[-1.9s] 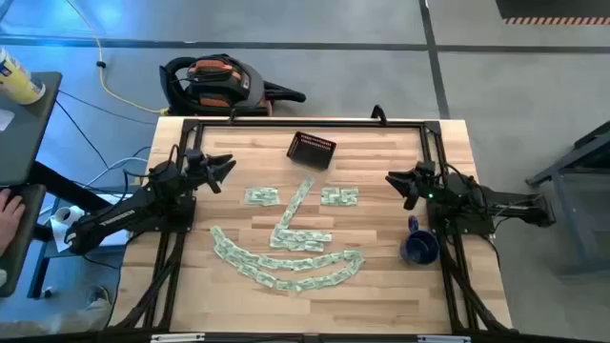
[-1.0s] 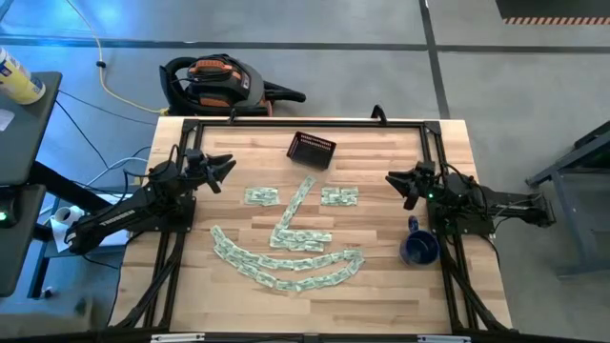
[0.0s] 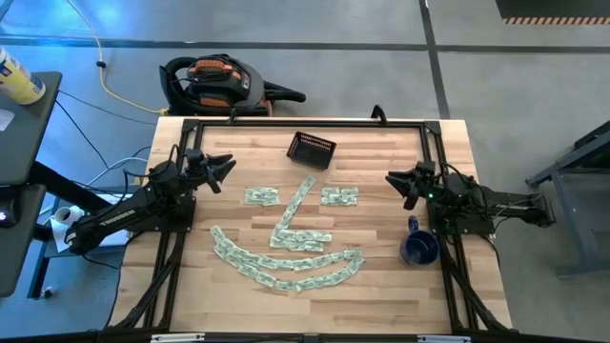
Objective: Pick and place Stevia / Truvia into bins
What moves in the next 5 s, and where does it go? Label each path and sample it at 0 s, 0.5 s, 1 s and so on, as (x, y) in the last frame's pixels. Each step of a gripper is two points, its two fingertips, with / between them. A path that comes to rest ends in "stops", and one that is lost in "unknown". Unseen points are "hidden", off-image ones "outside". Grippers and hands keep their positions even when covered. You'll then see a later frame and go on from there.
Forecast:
robot's left gripper: (232, 156)/(236, 162) (232, 156)/(236, 162) (232, 156)/(236, 162) (226, 148)/(227, 147) (219, 140)/(217, 136) (227, 140)/(224, 138) (238, 157)/(238, 157) (244, 173)/(243, 174) stops
robot's right gripper: (386, 178)/(387, 174) (386, 178)/(387, 174) (386, 178)/(387, 174) (386, 178)/(387, 174) (400, 154)/(399, 153) (377, 168)/(378, 166) (355, 192)/(356, 185) (339, 204)/(343, 189) (339, 206)/(339, 196) stops

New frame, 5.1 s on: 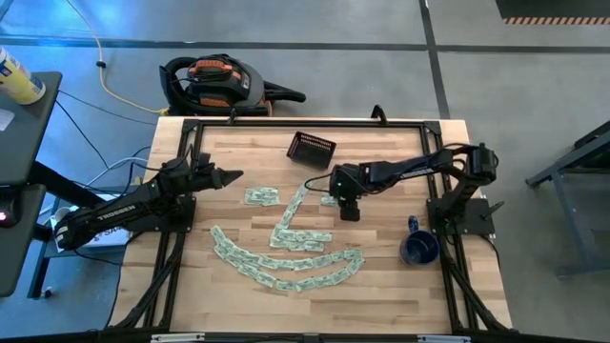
robot's right gripper: (339, 204)/(339, 194) (336, 201)/(337, 192) (337, 201)/(337, 193) (338, 201)/(339, 195) (336, 192)/(336, 192) (319, 147)/(319, 146) (310, 151)/(312, 148) (316, 160)/(319, 148) (339, 185)/(339, 173) (332, 191)/(332, 181) (332, 192)/(332, 184)

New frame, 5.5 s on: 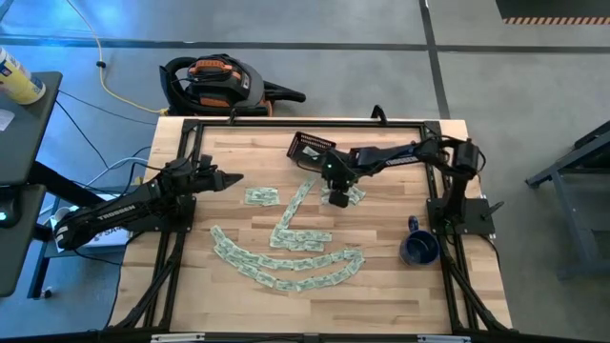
green sweetener packet: (329, 189) (317, 158) (314, 152) (315, 154) (315, 154) (315, 154) (315, 154) hidden (315, 154) stops
green sweetener packet: (330, 200) (330, 200) (330, 200) (330, 200) (330, 200) (328, 196) (321, 146) hidden (304, 157) stops
robot's right gripper: (333, 188)/(333, 187) (321, 152)/(321, 152) (319, 150)/(324, 146) (340, 192)/(341, 183) (329, 204)/(330, 194) (330, 202)/(331, 199) (320, 149)/(320, 149) (315, 154)/(319, 148) (355, 179)/(360, 170) (358, 192)/(363, 186) (355, 175)/(359, 170)

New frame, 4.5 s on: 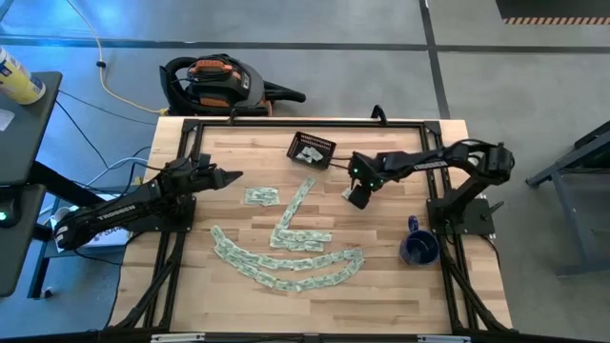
green sweetener packet: (351, 195) (351, 195) (351, 195) (351, 195) (351, 195) (351, 195) (351, 195) hidden hidden (329, 158) hidden
robot's right gripper: (358, 192)/(362, 186) (356, 175)/(360, 170) (360, 173)/(370, 166) (357, 179)/(366, 169) (354, 176)/(355, 175) (314, 136)/(315, 134) (316, 156)/(322, 146) (342, 185)/(349, 174) (347, 198)/(354, 188) (349, 188)/(349, 188) (313, 143)/(314, 142)

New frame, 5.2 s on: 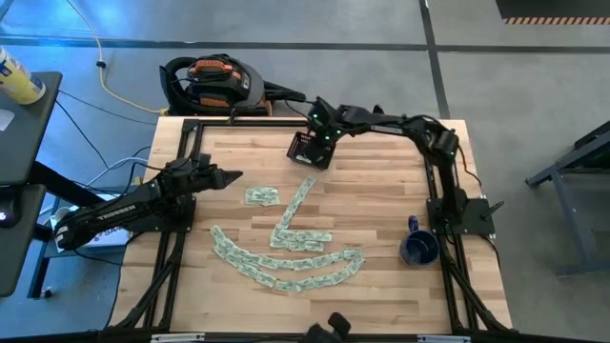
robot's left gripper: (239, 172)/(243, 173) (243, 180)/(245, 182) (249, 183)/(252, 191) (259, 187)/(260, 197) (258, 190)/(260, 200) (260, 191)/(262, 199) (261, 196)/(261, 197) (262, 190)/(264, 201) stops
robot's right gripper: (310, 149)/(312, 146) (317, 156)/(323, 145) (343, 174)/(350, 162) (344, 180)/(351, 169) (340, 172)/(347, 160) (341, 170)/(348, 158) (341, 170)/(348, 158) (343, 171)/(349, 160) stops

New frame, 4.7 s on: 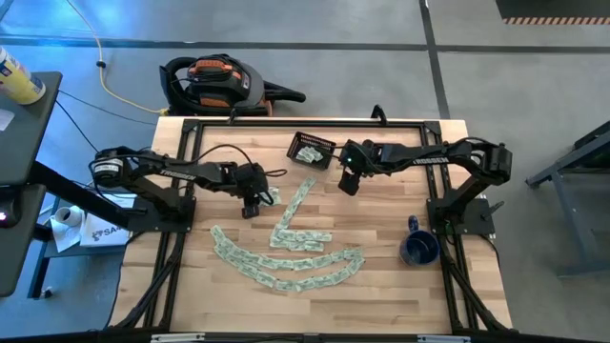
green sweetener packet: hidden hidden hidden (301, 152) (315, 156) stops
green sweetener packet: hidden hidden hidden (257, 191) (257, 191) (257, 191) (257, 191) hidden hidden hidden (307, 155)
robot's left gripper: (261, 190)/(262, 200) (262, 190)/(263, 196) (274, 181)/(274, 181) (299, 147)/(299, 148) (289, 151)/(291, 160) (258, 173)/(261, 182) (260, 174)/(263, 182) (258, 181)/(261, 189) (255, 185)/(258, 193) (255, 186)/(256, 186) (298, 143)/(298, 144)
robot's right gripper: (344, 175)/(351, 163) (344, 175)/(352, 163) (345, 175)/(352, 163) (352, 160)/(362, 150) (354, 161)/(364, 150) (342, 166)/(350, 155) (338, 166)/(346, 154) (338, 165)/(347, 154) (339, 164)/(347, 153) stops

